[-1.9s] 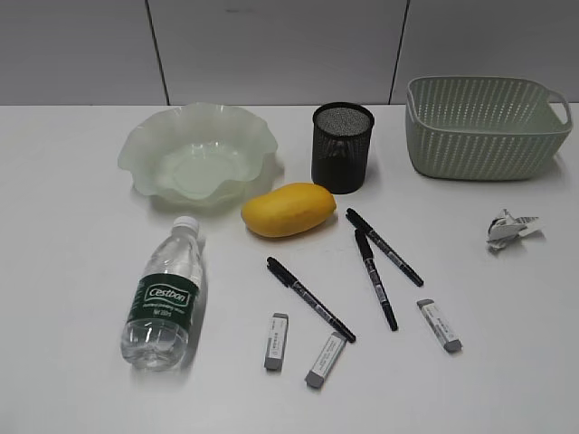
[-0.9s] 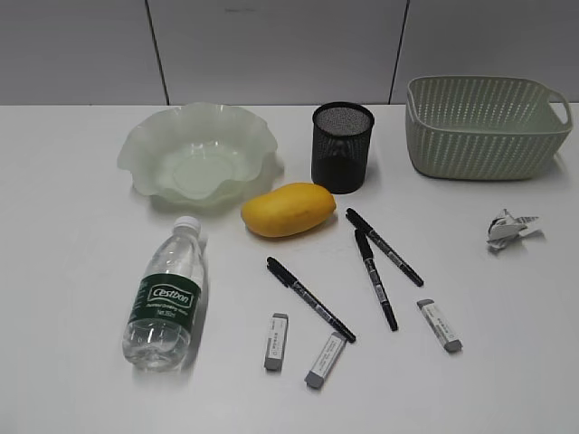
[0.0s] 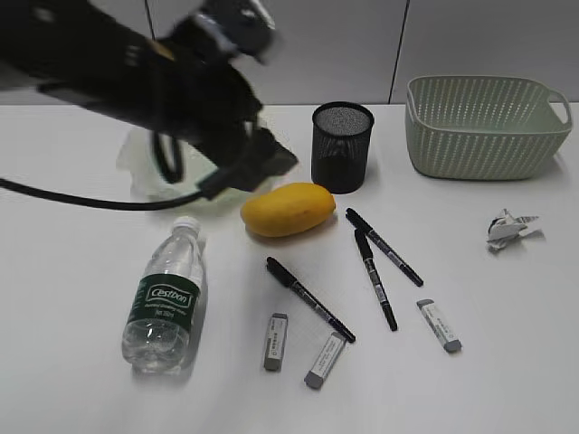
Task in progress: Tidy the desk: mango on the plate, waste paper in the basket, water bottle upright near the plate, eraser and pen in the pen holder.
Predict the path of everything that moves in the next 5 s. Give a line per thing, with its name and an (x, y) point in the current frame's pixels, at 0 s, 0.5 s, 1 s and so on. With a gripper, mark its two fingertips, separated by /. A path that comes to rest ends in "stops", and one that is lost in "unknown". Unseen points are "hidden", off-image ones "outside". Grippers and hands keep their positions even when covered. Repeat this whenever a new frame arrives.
yellow mango: (289, 210) (289, 210) (272, 209) (268, 144) (236, 159) (205, 174) stops
crumpled paper: (511, 229) (511, 229) (511, 229) (511, 229) (511, 229) (511, 229) (511, 229) (511, 229) (511, 229) (513, 227) (534, 173)
robot's left gripper: (251, 113)/(280, 158) (310, 165)/(331, 208) (307, 198)/(319, 232) (310, 117)/(326, 152) (227, 106)/(248, 130) (223, 109)/(253, 137) (97, 86)/(117, 93) outside stops
robot's right gripper: outside outside outside outside outside outside outside outside outside (508, 219)/(562, 226) (538, 188)/(539, 188)

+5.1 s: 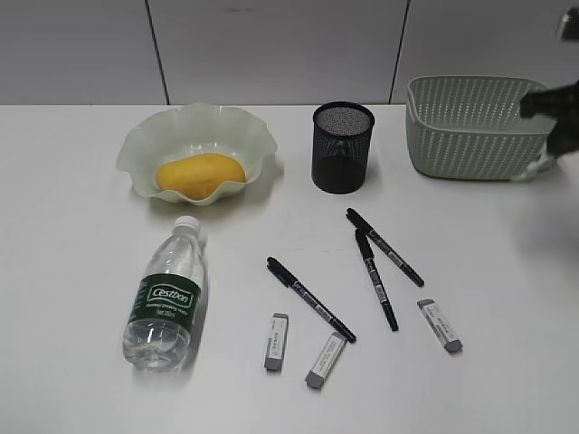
crumpled paper: (538, 164) (500, 122) (498, 127) stops
water bottle with green label: (166, 297) (166, 297) (166, 297) (166, 297) (166, 297) (165, 288) (164, 242) (143, 221) (149, 221) stops
robot's left gripper: outside outside outside outside (54, 203)/(109, 209) (163, 253)/(207, 258) (154, 182)/(185, 189) (136, 172)/(165, 183) (101, 124)/(154, 143) outside outside
robot's right gripper: (554, 153)/(555, 153) (509, 75)/(551, 75) outside outside stops

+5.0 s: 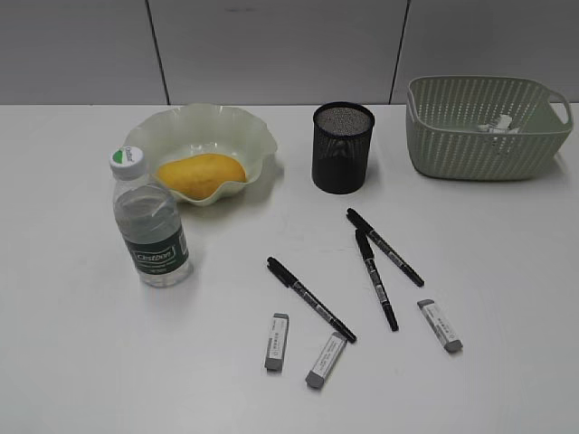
black marker pen: (385, 247) (385, 247) (385, 247) (382, 219) (368, 79) (347, 42) (342, 80) (349, 121) (350, 135) stops
black marker pen: (375, 279) (375, 279) (376, 279) (374, 277) (358, 281) (351, 282) stops
robot's left gripper: outside outside outside outside outside outside outside outside outside (192, 82)/(228, 100) (291, 248)/(342, 251)
robot's right gripper: outside (547, 241)/outside (396, 247)/(423, 237) (388, 253)/(394, 250) (407, 14)/(415, 13) (336, 59)/(342, 58) (323, 72)/(356, 65) (459, 177)/(504, 160) outside stops

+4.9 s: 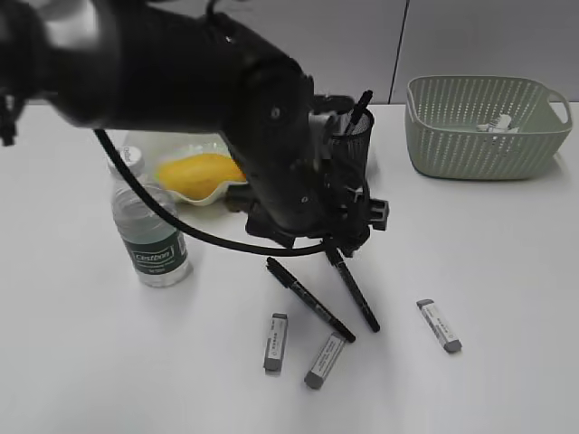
black marker pen: (311, 299) (312, 296) (334, 221) (355, 146) (359, 54) (366, 60) (364, 93) (352, 122) (347, 132) stops
grey eraser in white sleeve: (326, 360) (325, 360) (314, 371) (302, 381) (293, 389) stops
robot's left gripper: (299, 235)/(352, 243) (274, 280)/(311, 272) (287, 275)/(307, 271) (309, 257)/(318, 255) (370, 7)/(380, 8) (380, 25)/(388, 27) (375, 72)/(382, 75) (362, 67)/(381, 76) outside/(305, 11) (112, 26)/(143, 39) outside

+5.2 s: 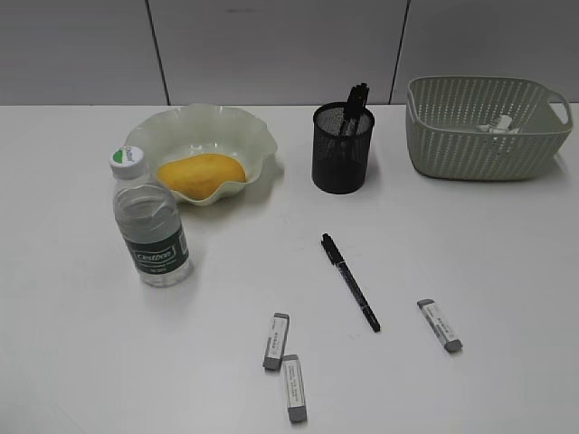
black marker pen: (351, 282) (351, 282) (351, 282) (351, 282) (348, 227) (343, 140) (339, 71) (338, 134) stops
robot's left gripper: outside outside outside outside outside outside outside outside outside outside (88, 198)/(106, 202)
robot's right gripper: outside outside (552, 228)/outside (345, 250)/(377, 237) (336, 266)/(348, 261) (337, 84)/(343, 82) (337, 57)/(343, 55) (343, 69)/(382, 61) outside outside outside

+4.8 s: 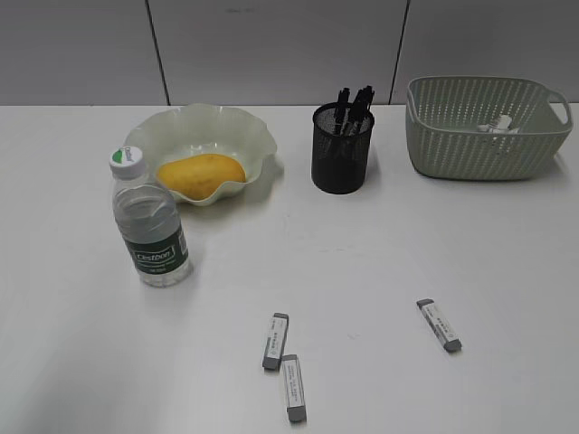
grey eraser in white sleeve: (293, 389) (293, 389) hidden (293, 389) (323, 345) (376, 266) hidden hidden hidden hidden hidden
robot's left gripper: outside (252, 298)/(277, 317) (291, 413)/outside (257, 380)/(303, 386) (285, 383)/(322, 385) (345, 311)/(360, 313) (356, 70)/(367, 74) (347, 70)/(356, 74) (322, 78)/(349, 89) (209, 38)/(234, 47) outside

